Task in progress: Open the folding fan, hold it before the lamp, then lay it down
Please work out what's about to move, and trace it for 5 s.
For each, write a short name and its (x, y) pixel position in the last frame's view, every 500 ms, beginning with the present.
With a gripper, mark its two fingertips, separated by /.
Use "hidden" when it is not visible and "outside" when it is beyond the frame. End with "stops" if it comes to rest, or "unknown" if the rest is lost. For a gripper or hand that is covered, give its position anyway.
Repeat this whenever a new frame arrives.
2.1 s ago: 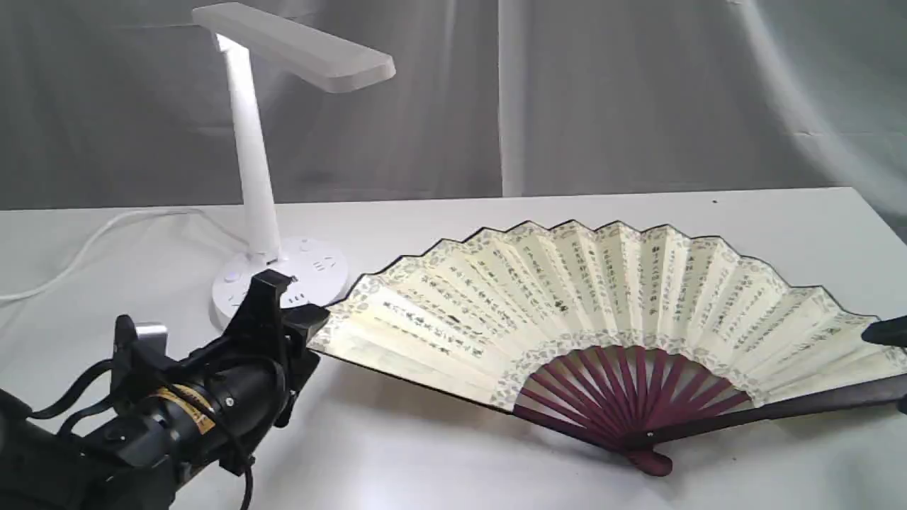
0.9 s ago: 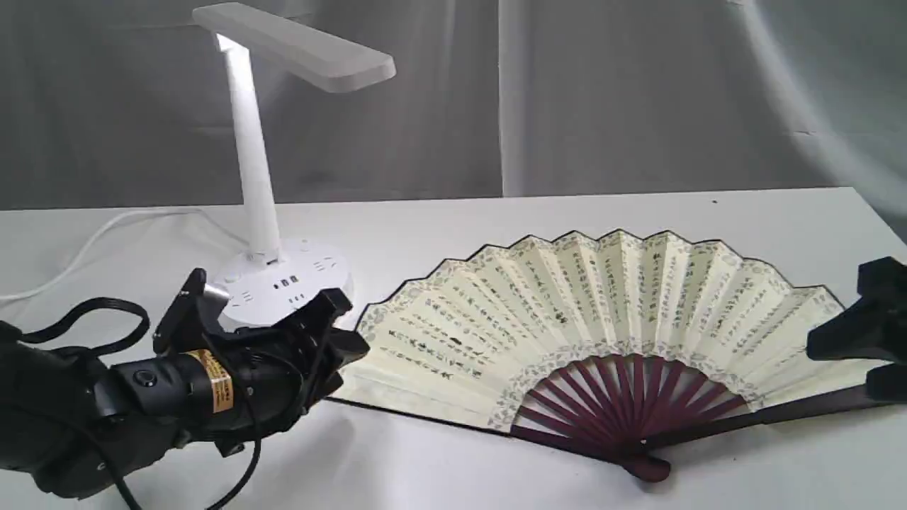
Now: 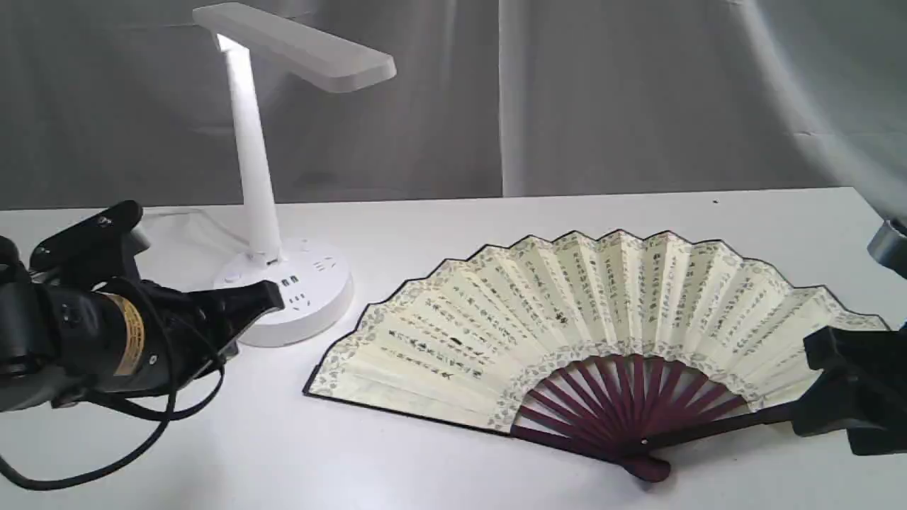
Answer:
robot's left gripper: (223, 350)/(236, 344) (146, 389)/(147, 389) (123, 431)/(124, 431) (66, 416)/(66, 416) outside outside outside outside outside outside outside
robot's right gripper: (792, 422)/(848, 442) (826, 391)/(857, 400) (841, 411)/(869, 411) (851, 403)/(878, 403) (870, 396)/(874, 395) (896, 392)/(896, 392) (903, 396)/(903, 396) (906, 404)/(906, 404) outside outside outside

